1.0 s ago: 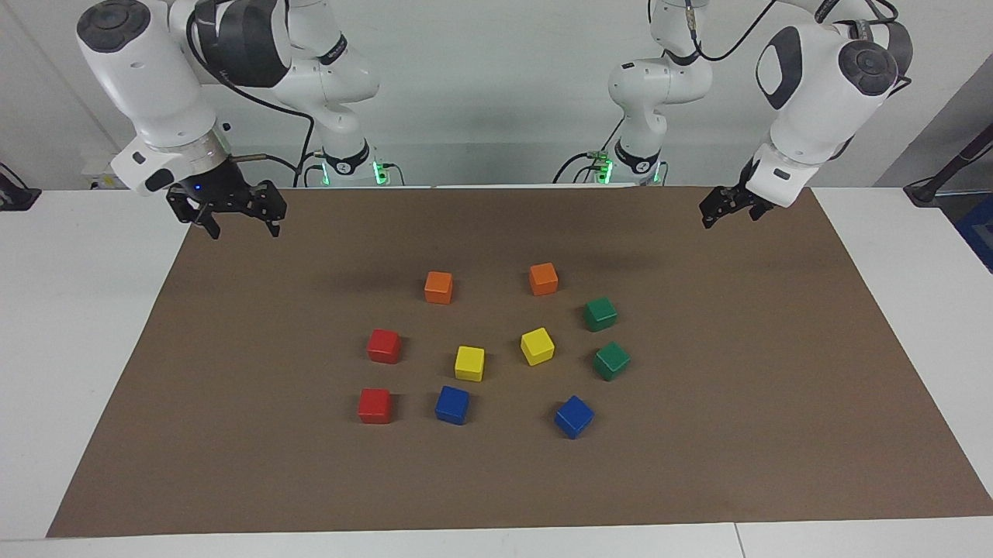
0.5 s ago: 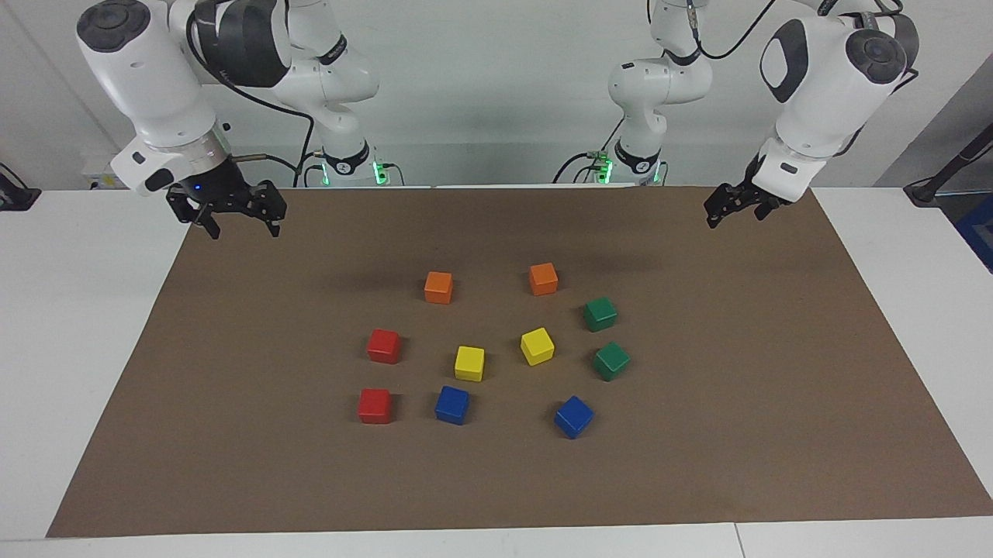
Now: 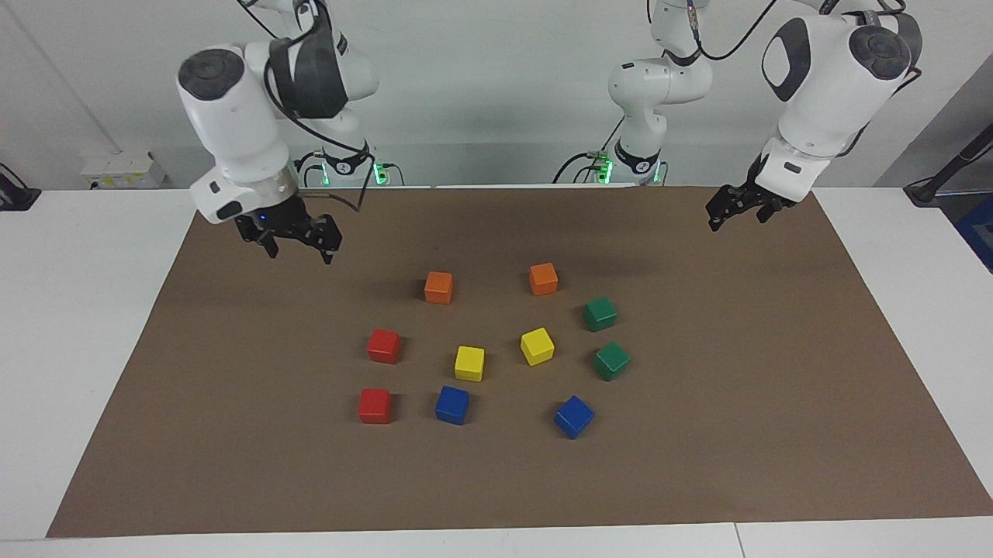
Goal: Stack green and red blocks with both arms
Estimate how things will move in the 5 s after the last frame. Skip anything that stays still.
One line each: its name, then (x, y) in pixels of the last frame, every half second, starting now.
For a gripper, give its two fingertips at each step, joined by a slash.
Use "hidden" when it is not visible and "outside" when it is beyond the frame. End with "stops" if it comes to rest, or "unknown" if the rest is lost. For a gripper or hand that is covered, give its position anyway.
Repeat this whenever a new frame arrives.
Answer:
red block: (383, 346) (383, 346) (383, 346) (382, 346) (381, 347) (354, 342) (273, 323) (255, 331) (261, 340) stops
green block: (600, 313) (600, 313) (600, 313) (602, 314) (603, 314) (678, 324) (726, 338) stops
green block: (611, 360) (611, 360) (611, 360) (611, 360) (611, 360) (611, 360) (611, 360) (611, 360) (611, 360) (611, 360) (637, 350)
robot's left gripper: (717, 227)/(761, 218) (701, 256)/(745, 245) (597, 316)/(636, 305) (587, 319)/(622, 304) (584, 321)/(608, 308) (673, 325)/(695, 320) (713, 337)/(736, 335) (717, 337)/(759, 332) (618, 379)/(651, 354) (606, 384)/(637, 360) (605, 370)/(623, 356)
robot's right gripper: (276, 255)/(326, 261) (346, 321)/(389, 332) (352, 332)/(393, 342) (361, 340)/(402, 348) (370, 347)/(395, 351) (341, 344)/(365, 347) (261, 324)/(287, 323) (245, 332)/(272, 331) (252, 343)/(277, 341) (239, 326)/(288, 322) (297, 337)/(347, 338)

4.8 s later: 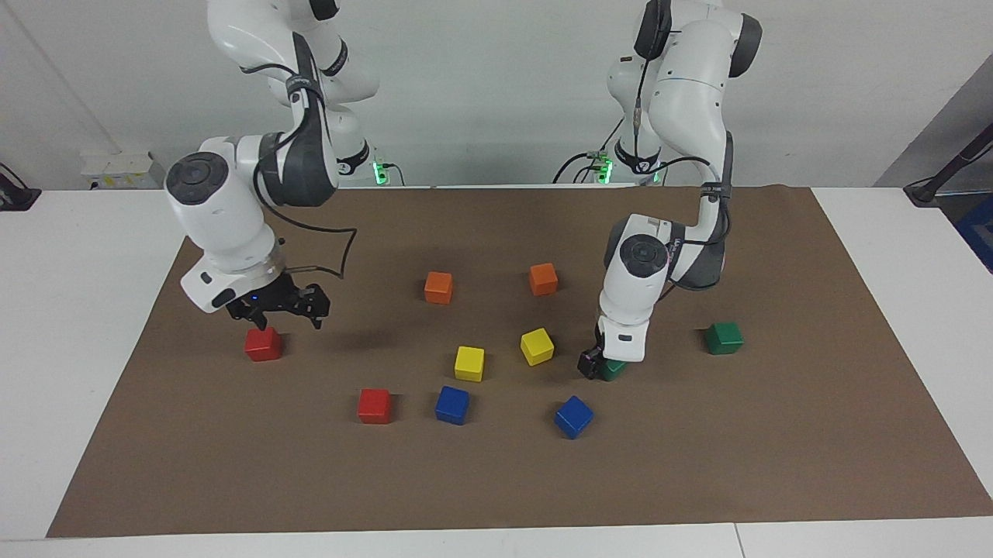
red block: (374, 406) (374, 406) (374, 406) (374, 406) (373, 406) (356, 391) (270, 330) (255, 325) stops
green block: (611, 361) (682, 331) (754, 312) (742, 322) (737, 325) stops
robot's left gripper: (593, 377)/(619, 355) (664, 339)/(687, 329) (738, 314)/(763, 312) (726, 324)/(750, 324) (720, 329)/(744, 328) (718, 328)/(741, 327) (718, 328)/(742, 327) (716, 325)/(756, 323) (747, 273)/(793, 270) (743, 226)/(791, 223) (736, 223)/(783, 220)
robot's right gripper: (267, 327)/(318, 326) (320, 373)/(368, 378) (341, 410)/(389, 416) (348, 418)/(394, 423) (363, 414)/(391, 417) (349, 401)/(376, 403) (263, 336)/(291, 333) (242, 335)/(269, 331) (242, 341)/(269, 338) (232, 339)/(276, 334) (208, 283)/(263, 273)

